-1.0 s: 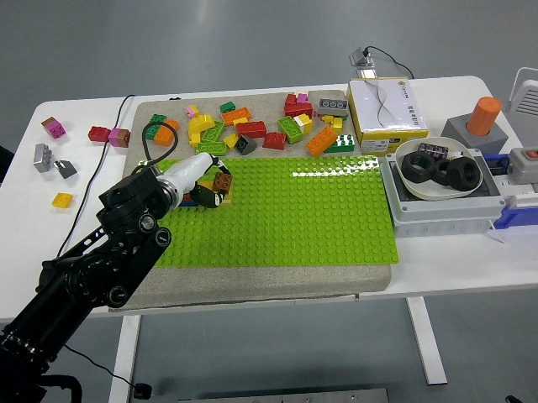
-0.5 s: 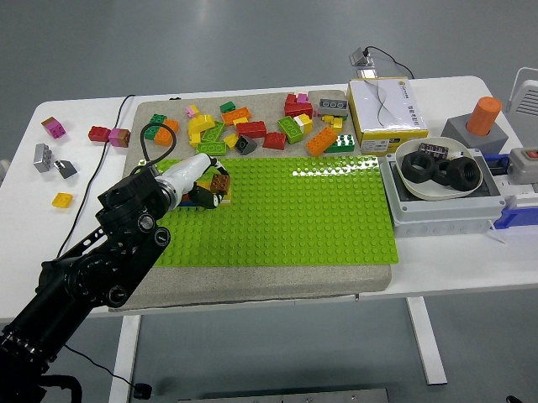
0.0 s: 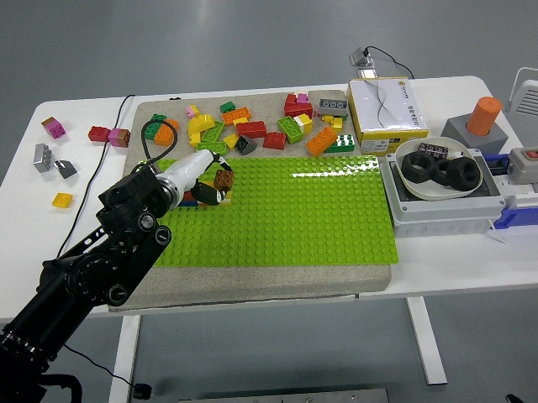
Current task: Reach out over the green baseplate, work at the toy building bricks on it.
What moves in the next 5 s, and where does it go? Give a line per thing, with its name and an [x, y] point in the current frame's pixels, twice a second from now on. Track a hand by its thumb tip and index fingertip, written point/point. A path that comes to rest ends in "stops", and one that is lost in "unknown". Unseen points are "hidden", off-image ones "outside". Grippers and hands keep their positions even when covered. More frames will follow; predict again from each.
white and black robot hand: [225, 189]/[231, 171] [223, 190]/[230, 172] [221, 191]/[229, 174] [220, 192]/[228, 174] [220, 192]/[227, 173] [222, 195]/[228, 172] [221, 198]/[225, 172] [225, 191]/[230, 165] [226, 182]/[230, 141] [240, 181]/[222, 153] [241, 181]/[218, 166]

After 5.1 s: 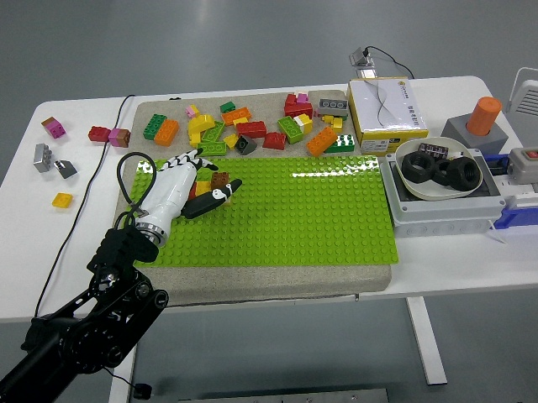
white and black robot hand: [240, 181]/[218, 169] [241, 191]/[218, 175] [242, 195]/[219, 177] [240, 197]/[215, 180] [240, 197]/[216, 180] [218, 177]/[195, 161] [190, 176]/[178, 162] [185, 181]/[178, 167] [204, 198]/[200, 185] [209, 206]/[207, 195] [208, 202]/[209, 195]

